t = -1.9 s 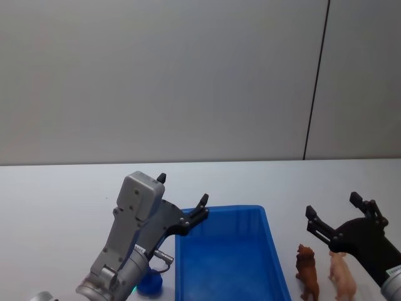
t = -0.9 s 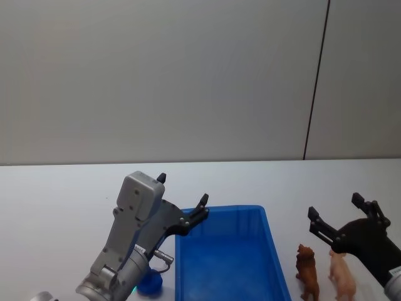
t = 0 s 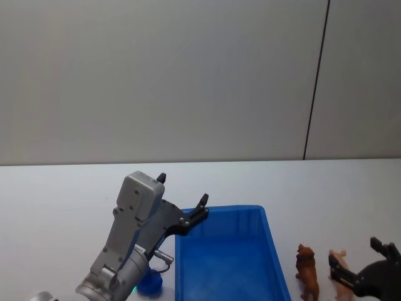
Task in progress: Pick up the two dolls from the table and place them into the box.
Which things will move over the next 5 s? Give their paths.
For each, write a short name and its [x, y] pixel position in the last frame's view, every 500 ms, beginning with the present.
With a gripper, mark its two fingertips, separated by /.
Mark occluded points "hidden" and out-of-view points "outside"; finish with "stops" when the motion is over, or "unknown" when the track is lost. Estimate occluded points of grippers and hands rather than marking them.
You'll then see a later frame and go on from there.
pink toy pig: [343, 277] [343, 277] [343, 277] [343, 276] [345, 272] [345, 256] [326, 217] [300, 221] [272, 236] [245, 251] [245, 251]
robot's right gripper: [331, 259]/[370, 242] [336, 276]/[375, 260] [334, 282]/[372, 267] [330, 280]/[366, 269] [331, 275]/[351, 270] [334, 263]/[347, 259] [320, 221]/[334, 216] [271, 211]/[283, 205] [230, 229]/[252, 216] [237, 226]/[271, 207] [275, 226]/[311, 209]

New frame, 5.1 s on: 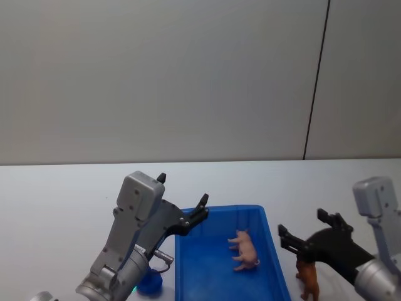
pink toy pig: [245, 251] [245, 251] [245, 251] [245, 251] [245, 251] [245, 251] [241, 252] [237, 253] [232, 254] stops
brown toy lion: [307, 273] [307, 273] [307, 273] [306, 273] [306, 253] [288, 220] [272, 235] [259, 264] [245, 292] stops
robot's left gripper: [163, 176]/[203, 196] [163, 176]/[203, 196] [163, 176]/[203, 196] [163, 176]/[203, 196] [163, 176]/[203, 196] [163, 176]/[203, 196] [163, 176]/[203, 196] [163, 176]/[203, 196] [163, 176]/[203, 196] [157, 179]/[197, 199] [125, 202]/[166, 221]
robot's right gripper: [280, 229]/[317, 213] [295, 246]/[331, 234] [291, 251]/[319, 243] [291, 253]/[303, 250] [291, 235]/[304, 231] [273, 196]/[287, 191] [243, 198]/[258, 191] [234, 213]/[265, 199] [265, 218]/[299, 201] [281, 223]/[316, 205] [286, 224]/[321, 206]

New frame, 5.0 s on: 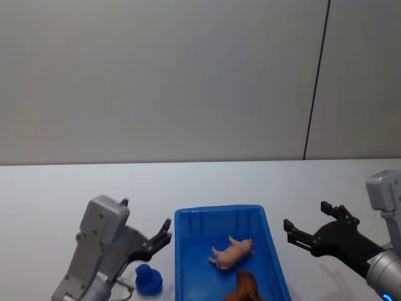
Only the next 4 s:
blue toy duck: [148, 280] [148, 280] [148, 280] [148, 279] [146, 264] [143, 239] [158, 219] [201, 205] [210, 251]
robot's left gripper: [125, 202]/[166, 221] [114, 238]/[153, 256] [123, 256]/[158, 276] [131, 262]/[162, 281] [138, 264]/[158, 277] [132, 240]/[150, 252] [141, 196]/[155, 205] [190, 183]/[206, 195] [219, 179]/[251, 206]

